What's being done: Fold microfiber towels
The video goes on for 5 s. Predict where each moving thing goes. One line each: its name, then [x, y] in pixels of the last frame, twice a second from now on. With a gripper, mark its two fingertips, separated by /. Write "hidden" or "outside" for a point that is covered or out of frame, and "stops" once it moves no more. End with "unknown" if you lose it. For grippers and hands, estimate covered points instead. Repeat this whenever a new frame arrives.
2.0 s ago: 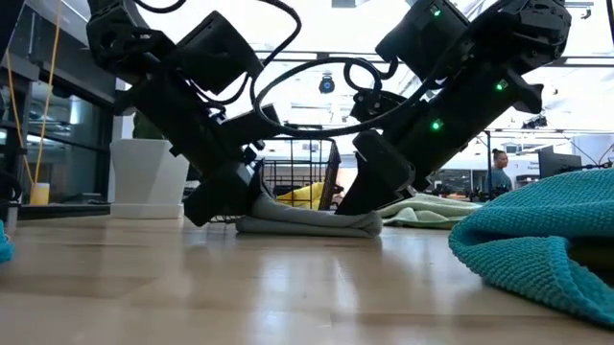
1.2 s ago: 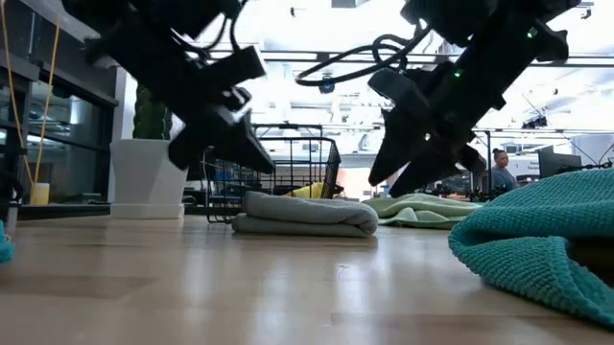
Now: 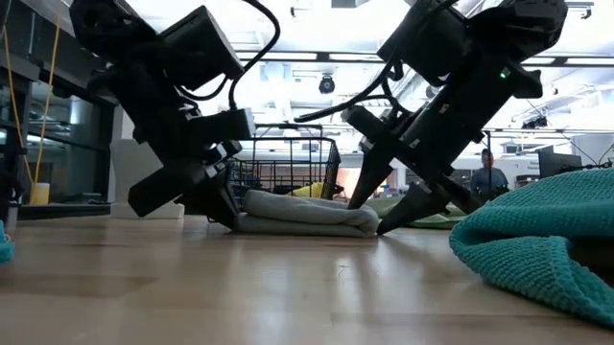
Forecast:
gray towel: [304, 216] [306, 215] [308, 214] [300, 189] [264, 62] [254, 97] [252, 162] [253, 184] [254, 193] [251, 199] [251, 199]
robot's left gripper: [232, 222]/[232, 222] [233, 221]/[233, 221] [234, 213]/[234, 213] [219, 56]/[219, 56] outside outside outside outside outside outside outside
robot's right gripper: [350, 214]/[376, 233] [345, 213]/[371, 232] [350, 220]/[368, 231] [359, 198]/[359, 198] [295, 16]/[295, 16] [292, 66]/[292, 66] [274, 139]/[274, 139] [269, 173]/[269, 173] [270, 166]/[275, 162] [285, 131]/[293, 124] [317, 92]/[327, 92]

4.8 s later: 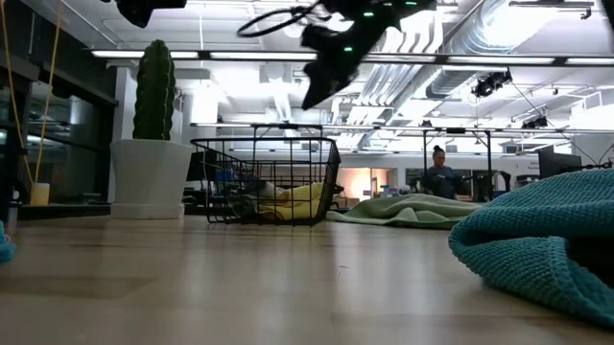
light green towel: [420, 212] [420, 212] [420, 212] [420, 212] [420, 212] [420, 212] [422, 212] [430, 212] [439, 212] [448, 199] [456, 167]
robot's right gripper: [304, 110]/[311, 107] [353, 17]/[356, 30] [347, 7]/[350, 20] [335, 36]/[341, 45] [394, 142]/[406, 143] [490, 213]/[499, 210] [489, 219]/[499, 216] [498, 232]/[506, 230] [512, 238]/[514, 237] [547, 155]/[547, 155] [498, 27]/[498, 27]

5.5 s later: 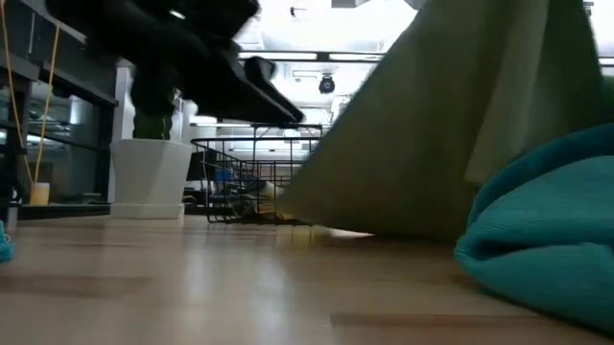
light green towel: [465, 134] [451, 144] [454, 145] [455, 145] [453, 145] [425, 136] [353, 105] [271, 98] [288, 107] [283, 130] [269, 167]
robot's left gripper: [307, 99]/[297, 100] [294, 162]/[276, 169] [231, 202]/[195, 222] [238, 218]/[199, 228] [215, 235]/[207, 237] [212, 132]/[212, 132] outside outside outside [77, 15]/[77, 15] [17, 79]/[16, 79]
robot's right gripper: outside outside outside outside outside outside outside outside outside outside [555, 61]/[555, 61]

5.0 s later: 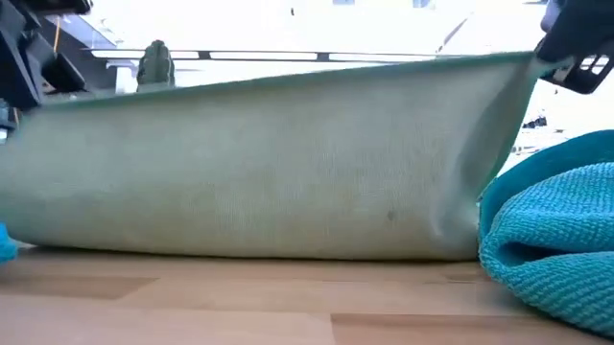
light green towel: [269, 167] [292, 199] [290, 212] [299, 215] [297, 214] [296, 214] [301, 223] [294, 229] stops
robot's left gripper: [17, 79]/[16, 79] [119, 149]/[119, 149] [168, 167]/[168, 167] [174, 182]/[174, 182] [166, 179]/[166, 179] [167, 179]/[167, 179] [168, 178]/[169, 180] [177, 156]/[178, 162] [191, 175]/[189, 177] [181, 212]/[181, 212] [166, 215]/[166, 215]
robot's right gripper: [555, 61]/[555, 61] [454, 124]/[454, 124] [440, 173]/[440, 173] [458, 173]/[458, 173] [444, 171]/[444, 171] [440, 177]/[440, 177] [438, 190]/[439, 190] [422, 168]/[435, 166] [422, 148]/[435, 148] [420, 156]/[431, 162] [449, 239]/[453, 240]

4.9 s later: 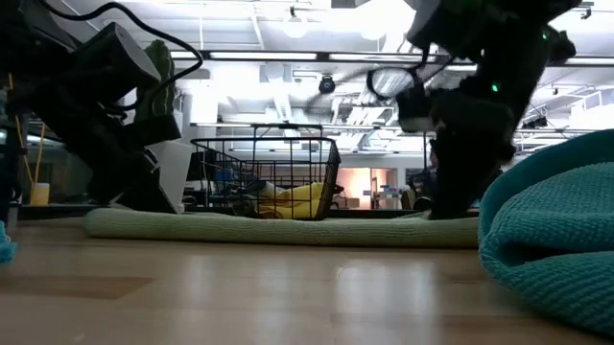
light green towel: [291, 230] [286, 230] [285, 230] [284, 230] [280, 230] [281, 230] [282, 230] [284, 230] [286, 230] [283, 229] [277, 219]
robot's left gripper: [169, 214]/[169, 214] [166, 208]/[166, 208] [158, 168]/[158, 168] [113, 193]/[113, 193] [98, 186]/[98, 186] [85, 188]/[66, 186] [85, 222]/[57, 226] [78, 221]/[76, 221] [75, 222]/[74, 222] [74, 223]/[74, 223] [41, 205]/[41, 205]
robot's right gripper: [435, 226]/[440, 230] [446, 201]/[446, 204] [390, 127]/[394, 132] [379, 114]/[385, 122] [379, 115]/[385, 122] [378, 114]/[384, 122] [378, 114]/[384, 122] [418, 164]/[410, 172] [472, 239]/[453, 238] [495, 249]/[477, 241] [464, 206]/[464, 206]

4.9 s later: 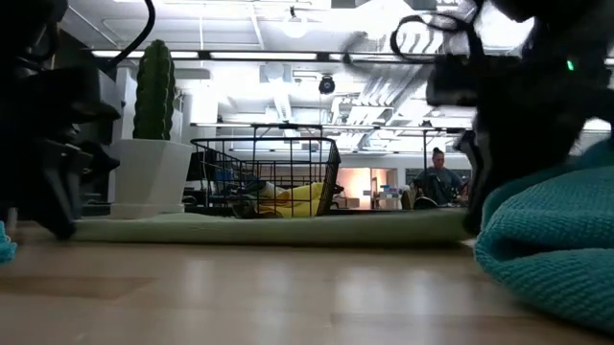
light green towel: [279, 228] [277, 197] [285, 196] [292, 206] [303, 213] [307, 216] [305, 221] [303, 223] [295, 224] [279, 224] [277, 224]
teal towel: [554, 238] [554, 223] [553, 231] stops
robot's left gripper: [54, 219]/[54, 219] [36, 158]/[36, 158] [118, 153]/[118, 153] [149, 160]/[149, 160] [173, 190]/[173, 190] [181, 189]/[181, 190] [195, 167]/[194, 174] [195, 177]/[187, 182] [174, 201]/[164, 205] [142, 204]/[134, 198] [199, 72]/[190, 61]
robot's right gripper: [472, 228]/[471, 228] [468, 148]/[468, 149] [445, 157]/[445, 157] [449, 182]/[449, 182] [446, 189]/[446, 189] [445, 190]/[445, 190] [441, 189]/[451, 188] [415, 164]/[422, 162] [370, 162]/[377, 160] [361, 156]/[370, 154] [337, 102]/[348, 102]

